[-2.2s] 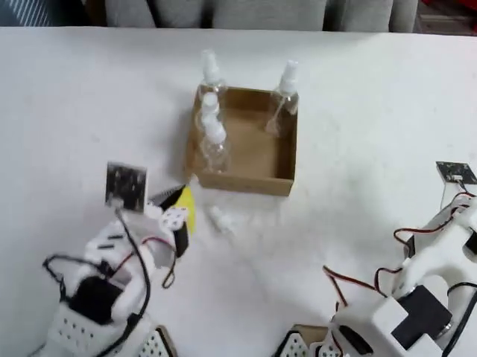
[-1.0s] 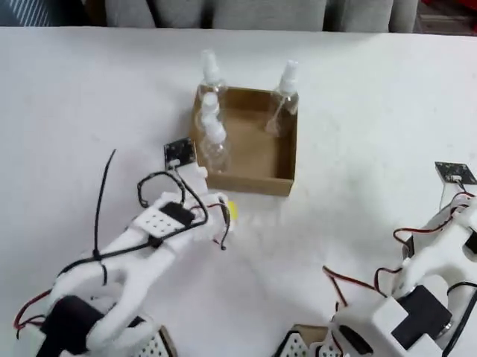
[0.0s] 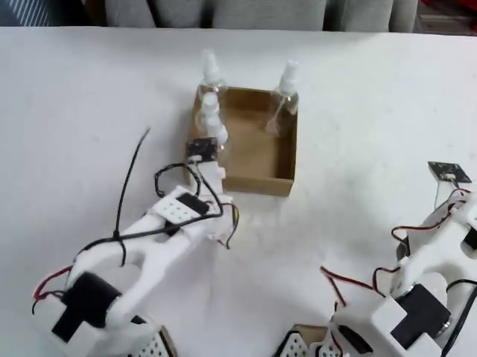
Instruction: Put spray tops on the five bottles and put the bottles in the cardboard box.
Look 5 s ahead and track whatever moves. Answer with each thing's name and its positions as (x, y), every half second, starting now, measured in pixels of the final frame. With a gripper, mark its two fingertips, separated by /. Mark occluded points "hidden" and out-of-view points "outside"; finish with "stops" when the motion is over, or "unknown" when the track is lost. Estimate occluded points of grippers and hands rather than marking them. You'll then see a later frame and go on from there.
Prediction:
white spray top: hidden hidden hidden hidden (95, 71) (123, 55) (161, 77) (172, 90) (193, 130) (206, 147) (220, 165)
left gripper: (218, 222)/(229, 219) (202, 209)/(214, 208) (160, 158)/(177, 152) (117, 106)/(141, 96) (75, 55)/(104, 41) (104, 43)/(134, 29) (145, 60)/(175, 52) (155, 73)/(186, 66) (178, 113)/(210, 114) (193, 131)/(232, 142) (209, 150)/(255, 170)
right gripper: (402, 245)/(424, 239) (387, 226)/(411, 222) (326, 218)/(354, 207) (266, 211)/(296, 193) (205, 203)/(238, 179) (202, 207)/(234, 184) stops

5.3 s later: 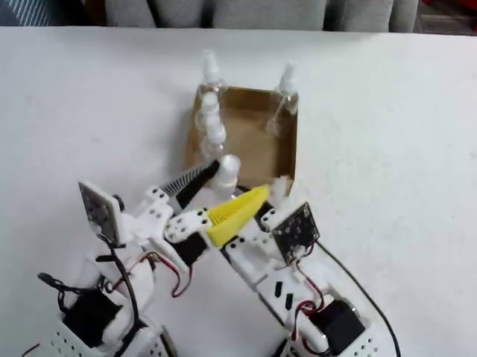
white spray top: (227, 176) (254, 149) (273, 118) (257, 113) (251, 145) (264, 145) (290, 124) (301, 111) (291, 113) (285, 118) (284, 118)
clear plastic bottle: (235, 208) (257, 191) (271, 160) (251, 151) (233, 167) (242, 160) (271, 138) (285, 125) (280, 128) (276, 133) (275, 135)
left gripper: (218, 161)/(269, 187) (208, 178)/(262, 204) (207, 200)/(240, 216) (217, 208)/(220, 212) (221, 207)/(224, 211) (205, 206)/(209, 210) (176, 207)/(181, 209) (157, 208)/(162, 210) (156, 212)/(161, 214) (158, 216)/(163, 219) (158, 216)/(163, 219)
right gripper: (204, 209)/(236, 186) (232, 181)/(268, 165) (246, 146)/(287, 135) (225, 141)/(268, 127) (209, 161)/(250, 147) (220, 154)/(259, 143) (251, 127)/(285, 122) (268, 112)/(299, 110) (264, 116)/(294, 113) (261, 124)/(290, 119) (260, 126)/(289, 121)

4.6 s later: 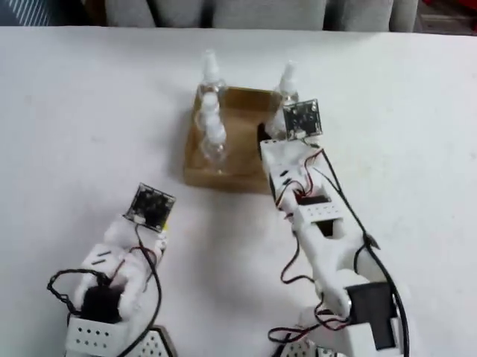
clear plastic bottle: (276, 134) (275, 135) (275, 135) (275, 136) (274, 136) (274, 136) (276, 138) (278, 142) stops
right gripper: (260, 124)/(289, 120) (259, 126)/(289, 122) (259, 126)/(288, 122) (259, 127)/(288, 122) (259, 128)/(288, 123) (259, 128)/(288, 123) (261, 134)/(290, 128) (264, 142)/(294, 136) (262, 142)/(294, 136) (262, 134)/(295, 130) (267, 136)/(300, 133)

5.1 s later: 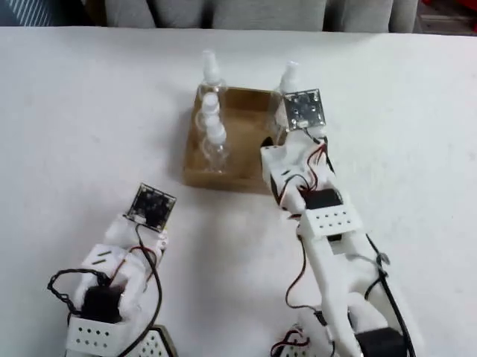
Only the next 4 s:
right gripper: (268, 137)/(301, 134) (280, 177)/(311, 174) (307, 196)/(320, 196) (300, 219)/(311, 219) (296, 238)/(306, 239) (295, 245)/(305, 246) stops

